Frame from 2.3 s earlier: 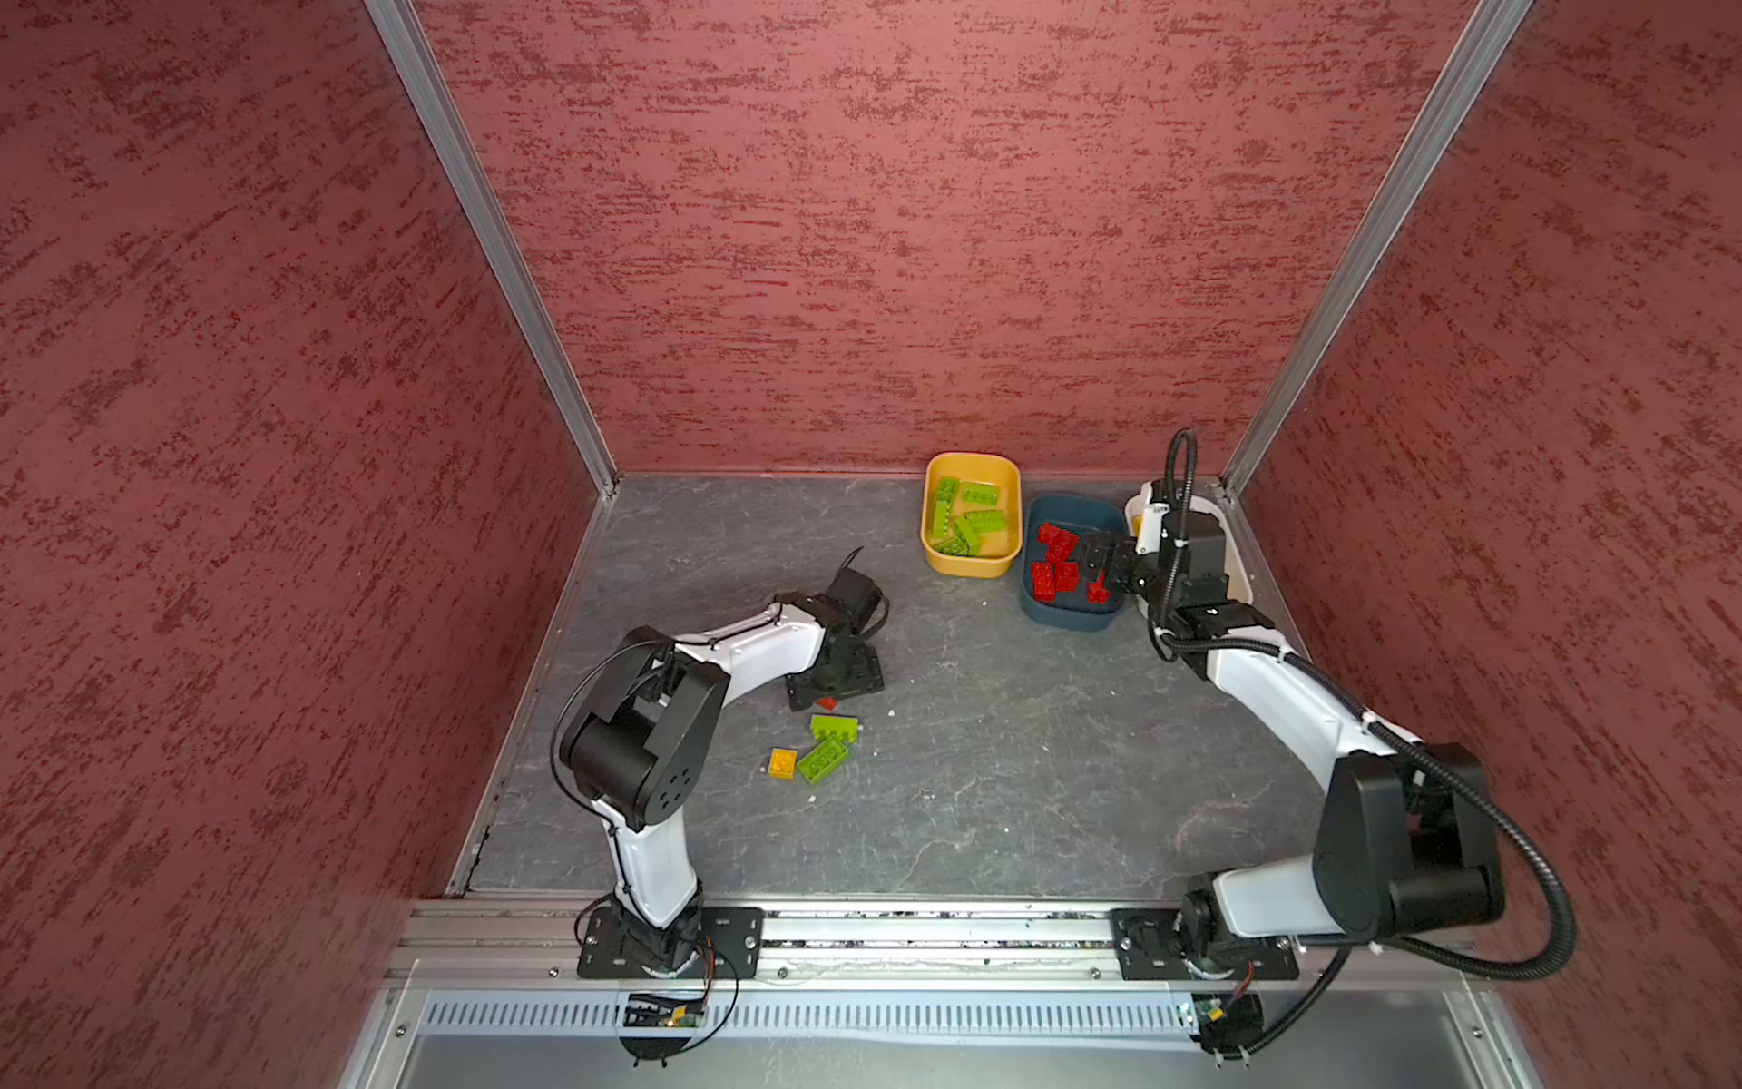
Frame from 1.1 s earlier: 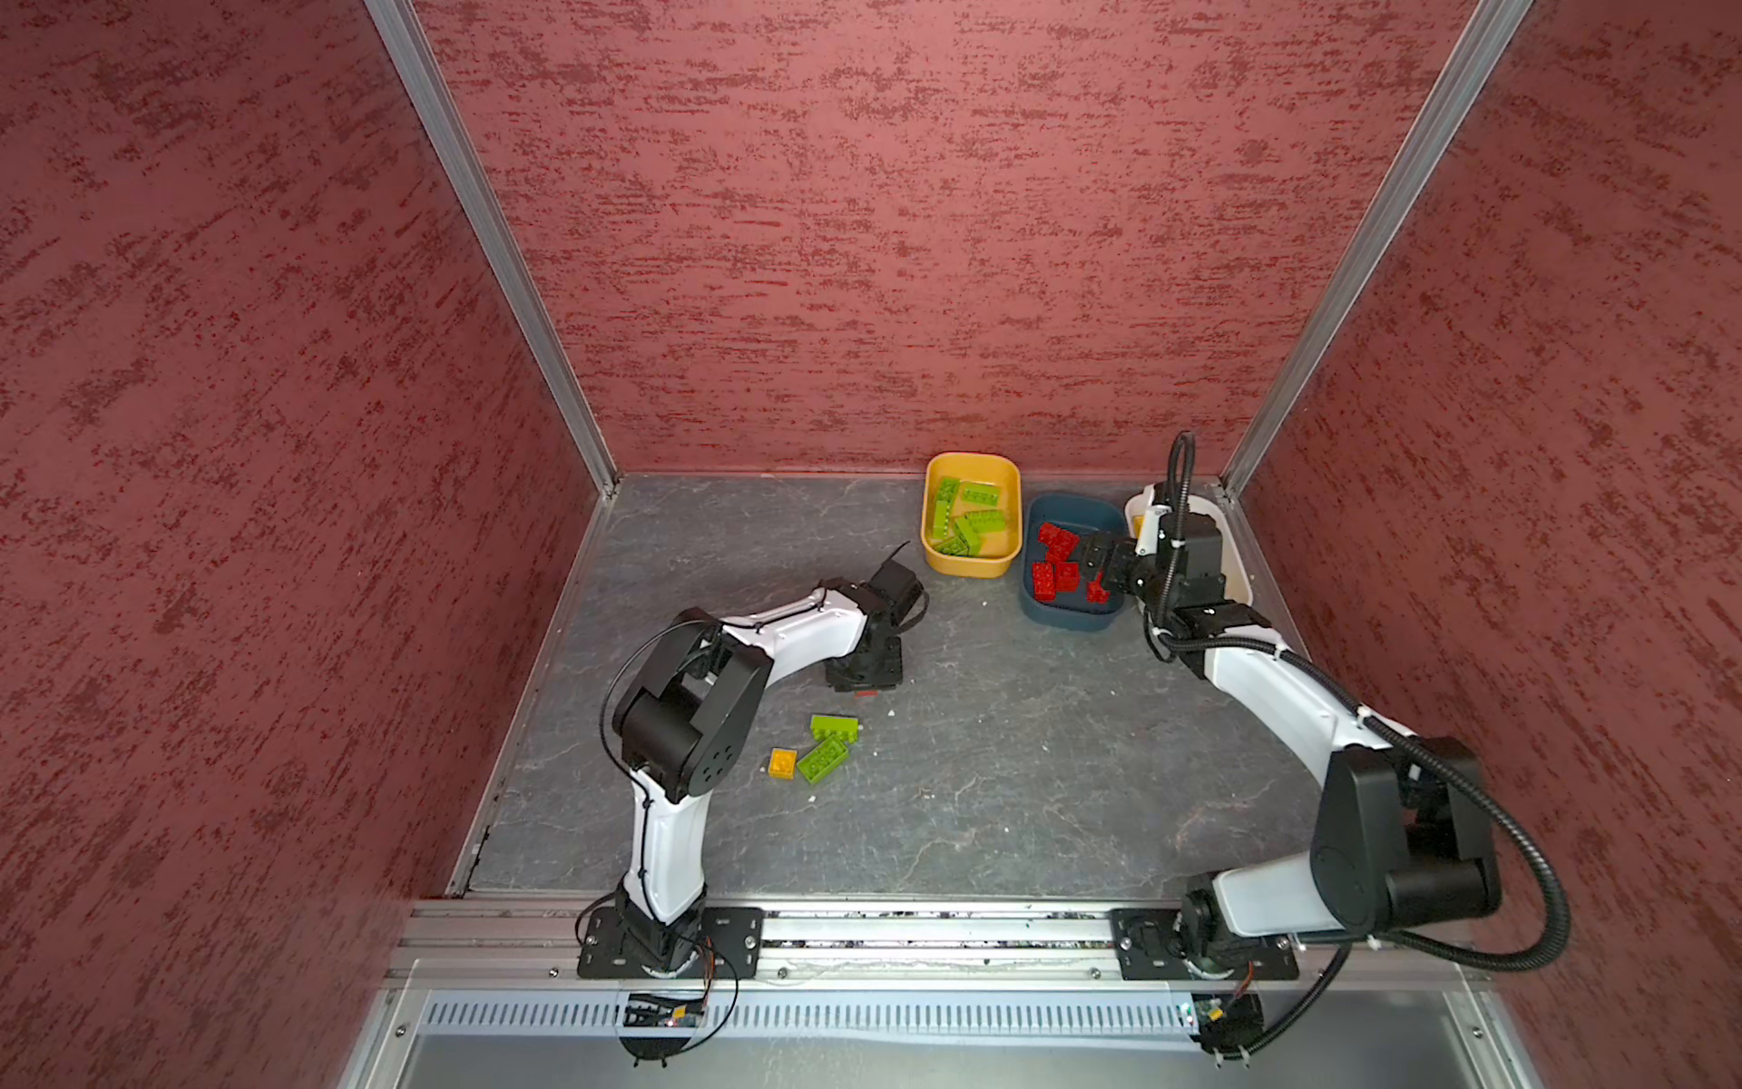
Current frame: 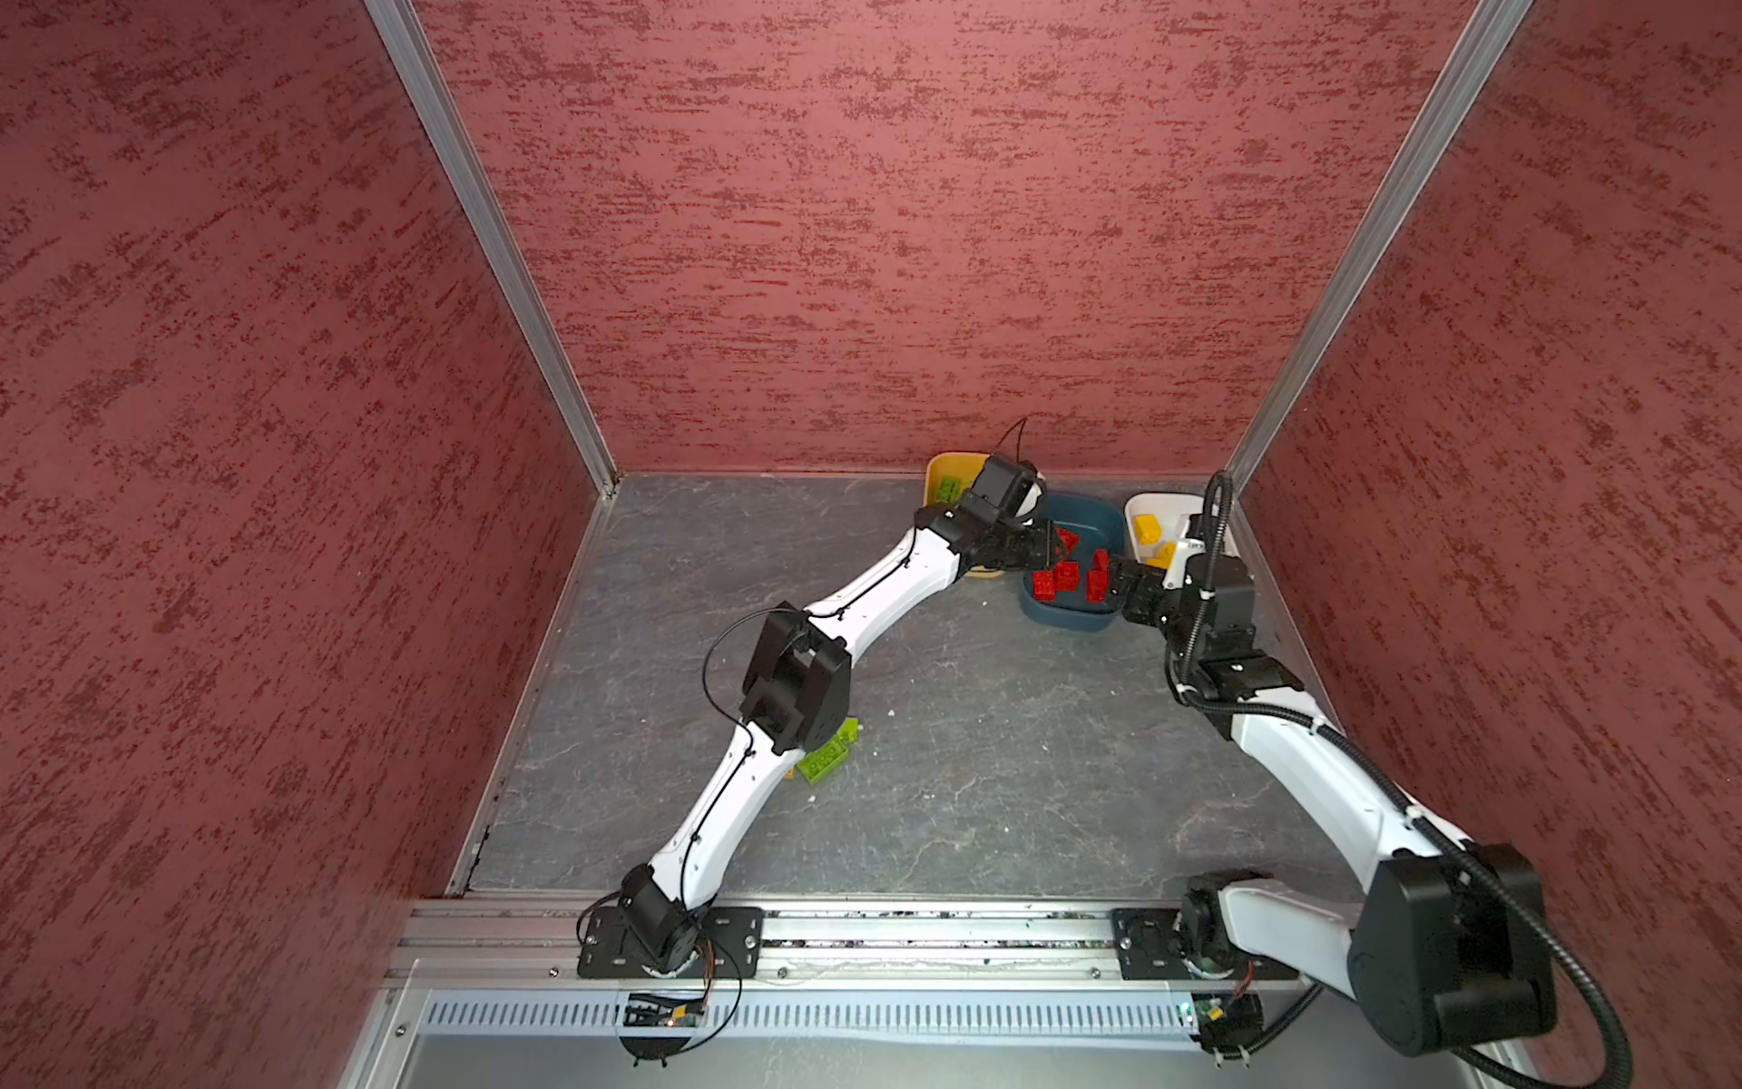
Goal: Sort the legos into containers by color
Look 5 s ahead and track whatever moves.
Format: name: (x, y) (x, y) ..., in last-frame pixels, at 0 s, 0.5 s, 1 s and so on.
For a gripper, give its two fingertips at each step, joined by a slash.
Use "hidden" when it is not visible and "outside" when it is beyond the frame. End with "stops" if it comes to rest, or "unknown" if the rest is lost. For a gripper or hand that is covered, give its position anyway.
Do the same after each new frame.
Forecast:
green lego brick: (836, 727) (836, 727) (836, 727) (836, 727) (836, 727) (838, 727) hidden hidden (980, 520) stops
robot's left gripper: (1047, 553)/(1065, 552) (1032, 539)/(1072, 529) (906, 540)/(962, 526) (815, 657)/(880, 655) (805, 725)/(866, 729) (827, 712)/(870, 714) (902, 609)/(944, 608) (953, 518)/(991, 514) (936, 515)/(992, 512) (852, 604)/(912, 626) (808, 723)/(864, 763)
robot's right gripper: (1114, 560)/(1179, 575) (1103, 567)/(1168, 577) (983, 641)/(1029, 614) (972, 608)/(1024, 584) (971, 603)/(1024, 583) (974, 597)/(1028, 579) (993, 597)/(1051, 579) (1007, 605)/(1067, 587) (1011, 609)/(1072, 590) (1027, 605)/(1091, 593) (1030, 587)/(1096, 581)

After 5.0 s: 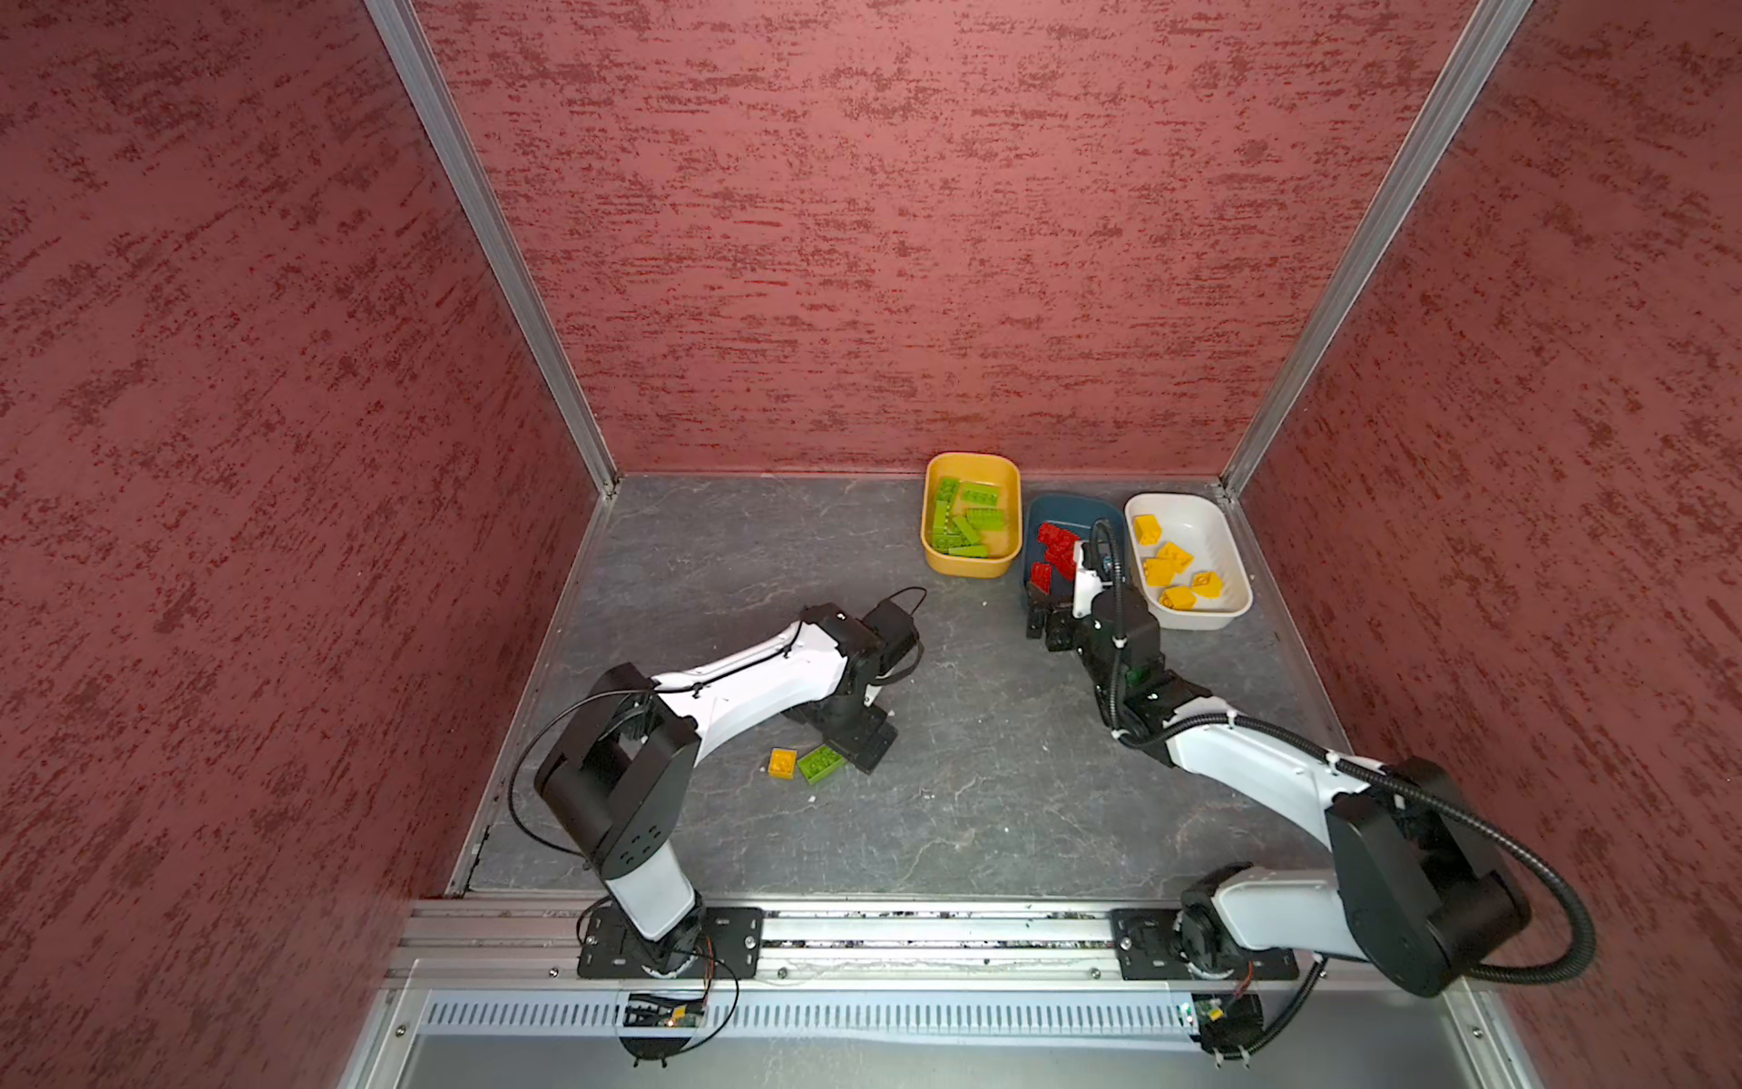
green lego brick: (822, 760) (824, 762) (827, 767) (846, 745) (905, 659) (940, 577) (963, 529) stops
robot's left gripper: (808, 723)/(864, 763) (809, 738)/(852, 780) (829, 751)/(853, 773) (835, 739)/(852, 752) (928, 623)/(947, 628) (944, 521)/(962, 518) (956, 492)/(976, 486) (950, 488)/(1004, 479) (832, 560)/(898, 558) (757, 721)/(823, 722) (762, 765)/(809, 763)
robot's right gripper: (1030, 587)/(1096, 581) (1028, 588)/(1093, 583) (1028, 585)/(1093, 579) (1021, 585)/(1086, 577) (983, 601)/(1039, 578) (1018, 592)/(1081, 586) (1035, 588)/(1100, 589) (1037, 593)/(1102, 596) (1024, 583)/(1086, 586) stops

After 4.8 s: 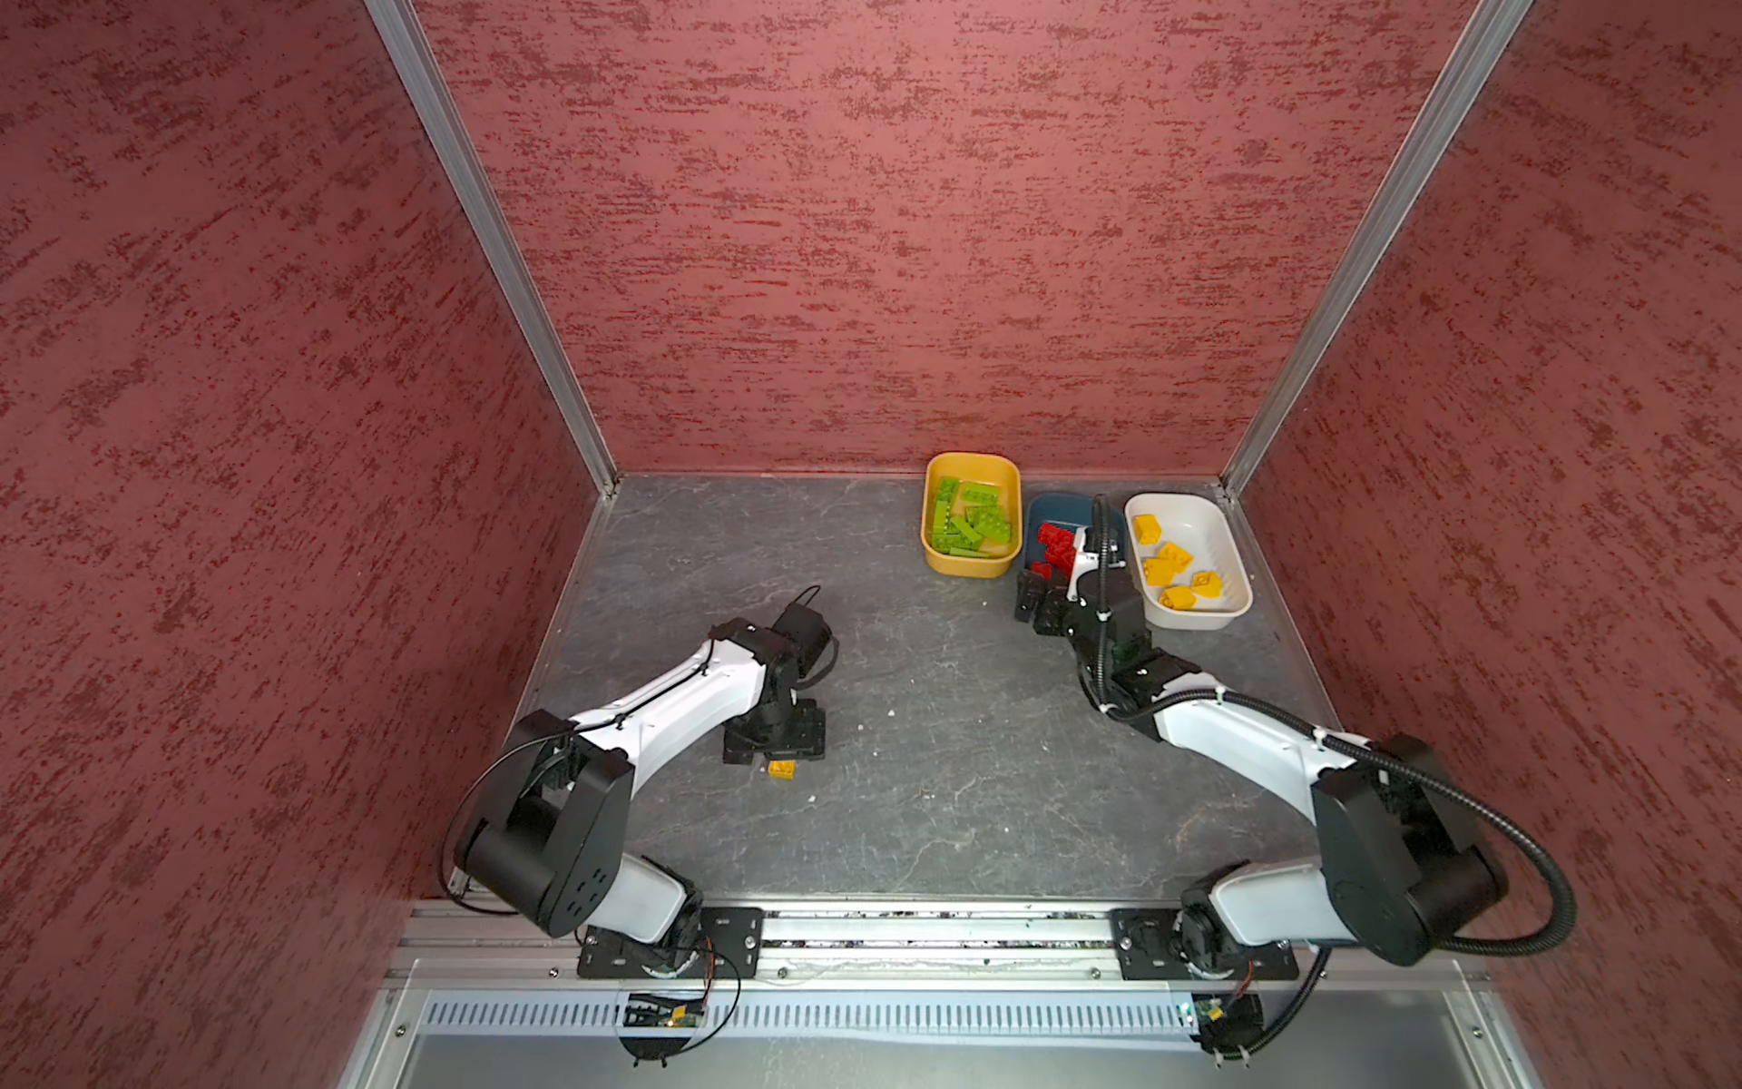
small yellow lego brick: (781, 762) (787, 768) (797, 768) hidden hidden hidden (1007, 623) hidden hidden (1195, 536) hidden
robot's left gripper: (754, 761)/(810, 759) (777, 765)/(814, 765) (791, 766)/(813, 767) (899, 659)/(918, 667) (961, 622)/(973, 640) (980, 620)/(990, 640) (975, 590)/(1008, 651) (915, 567)/(967, 612) (778, 563)/(846, 564) (732, 593)/(798, 579) (674, 614)/(740, 586)
robot's right gripper: (1021, 574)/(1084, 581) (1023, 577)/(1085, 584) (1022, 577)/(1084, 584) (960, 608)/(1006, 598) (960, 631)/(985, 626) (964, 627)/(978, 626) (981, 623)/(991, 623) (1129, 559)/(1141, 564) (1209, 516)/(1224, 520) (1188, 508)/(1229, 514) (1185, 522)/(1252, 535)

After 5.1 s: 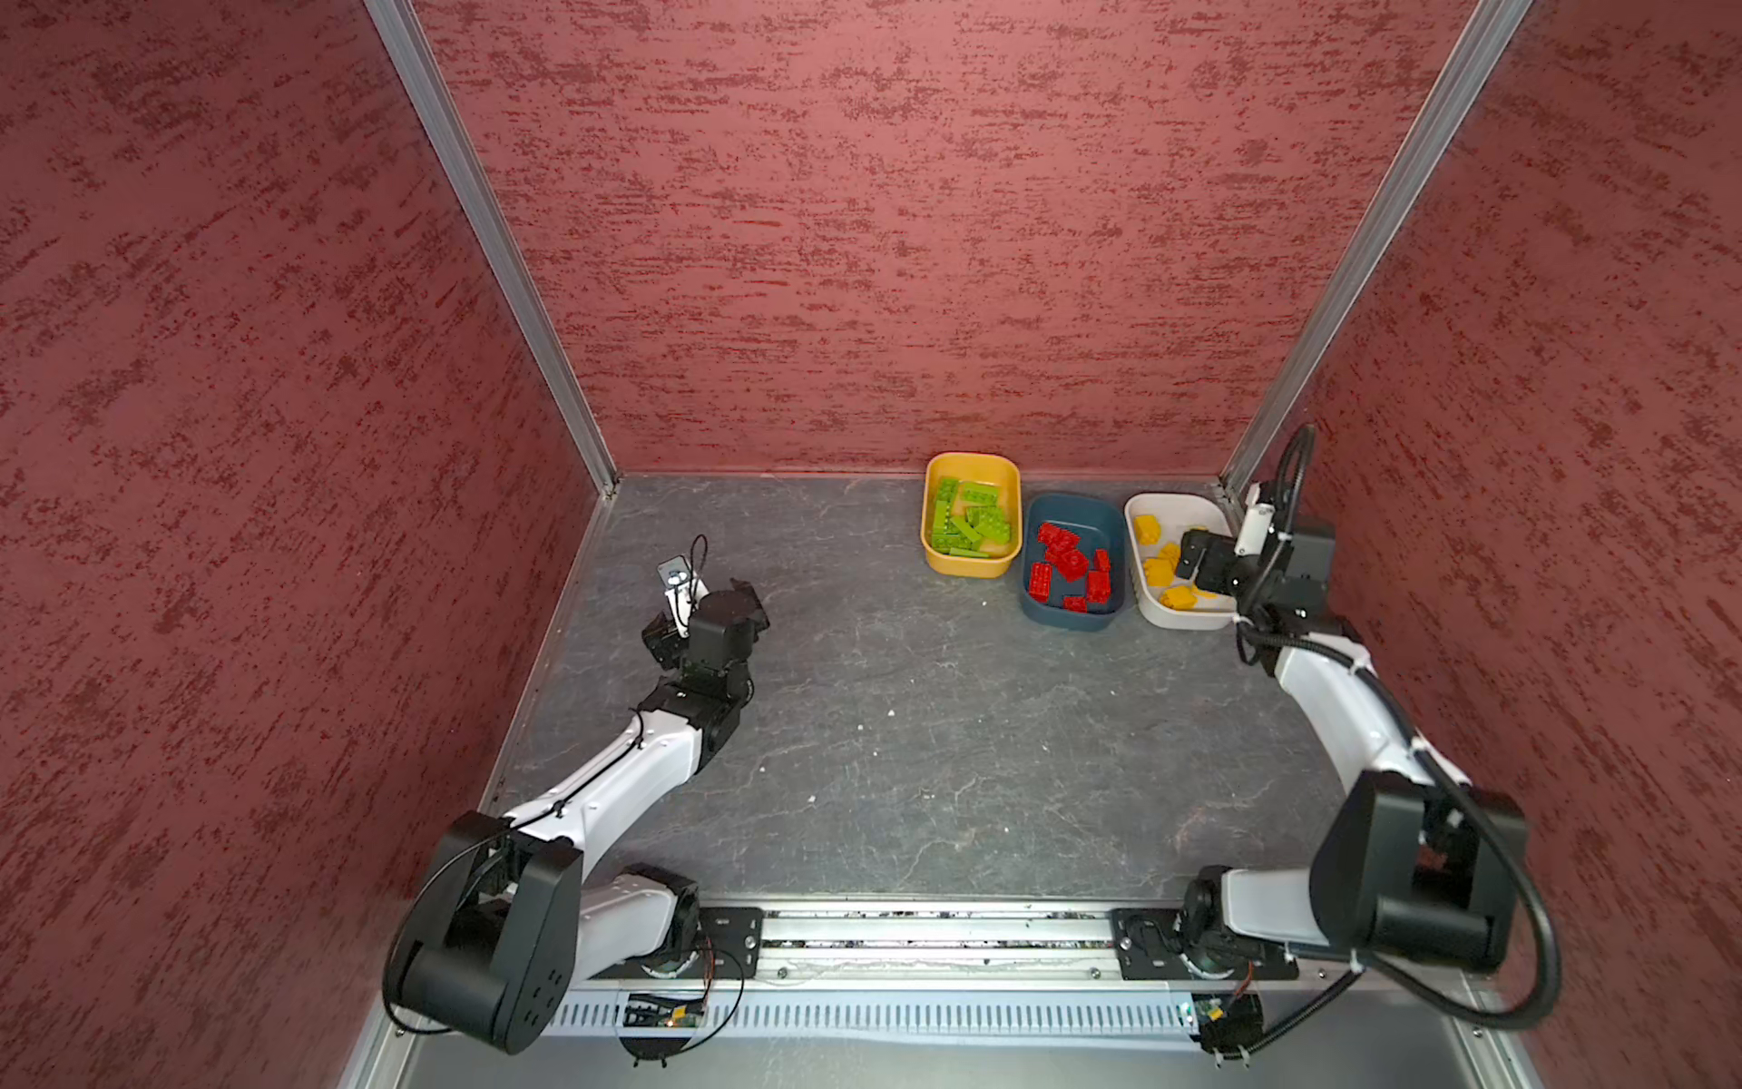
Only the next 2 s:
robot's right gripper: (1188, 537)/(1256, 551) (1181, 656)/(1249, 678) (1158, 613)/(1224, 619) (1128, 618)/(1189, 622) (1133, 604)/(1197, 610)

